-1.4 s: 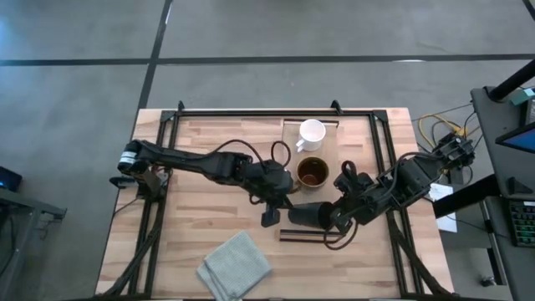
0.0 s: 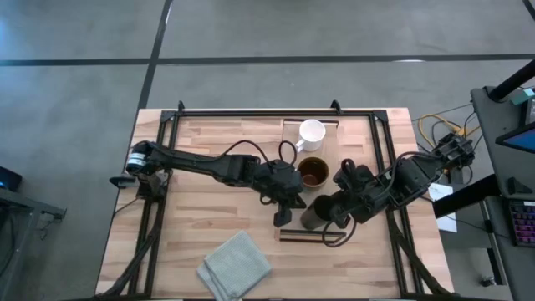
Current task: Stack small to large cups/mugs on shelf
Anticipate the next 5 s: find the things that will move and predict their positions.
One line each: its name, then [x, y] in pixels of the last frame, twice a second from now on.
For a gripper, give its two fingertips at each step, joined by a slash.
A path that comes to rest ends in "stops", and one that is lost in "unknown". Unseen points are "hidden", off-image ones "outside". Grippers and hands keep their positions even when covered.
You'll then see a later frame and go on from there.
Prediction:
robot's left gripper: [307, 206]/[307, 206] [307, 205]/[307, 205] [307, 204]/[307, 204] [307, 203]/[307, 203] [306, 203]/[306, 203] [302, 203]/[302, 203] [288, 185]/[288, 185] [252, 152]/[252, 152] [234, 139]/[234, 139] stops
robot's right gripper: [330, 197]/[330, 197] [332, 191]/[332, 191] [331, 191]/[331, 191] [329, 194]/[330, 193] [322, 197]/[323, 196] [322, 197]/[323, 195] [322, 192]/[323, 190] [325, 189]/[325, 186] [341, 172]/[341, 170] [361, 184]/[360, 181] [342, 176]/[342, 174]

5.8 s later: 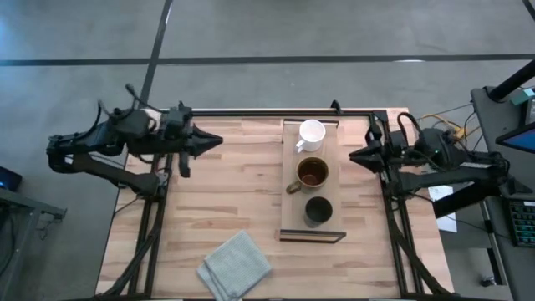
robot's left gripper: [224, 138]/[224, 138] [199, 137]/[199, 137] [191, 152]/[191, 152] [192, 164]/[192, 164] [195, 167]/[195, 167] [203, 169]/[203, 169] [210, 174]/[210, 174] stops
robot's right gripper: [348, 159]/[348, 157] [345, 159]/[344, 157] [341, 165]/[340, 163] [348, 168]/[347, 166] [349, 173]/[348, 172] stops

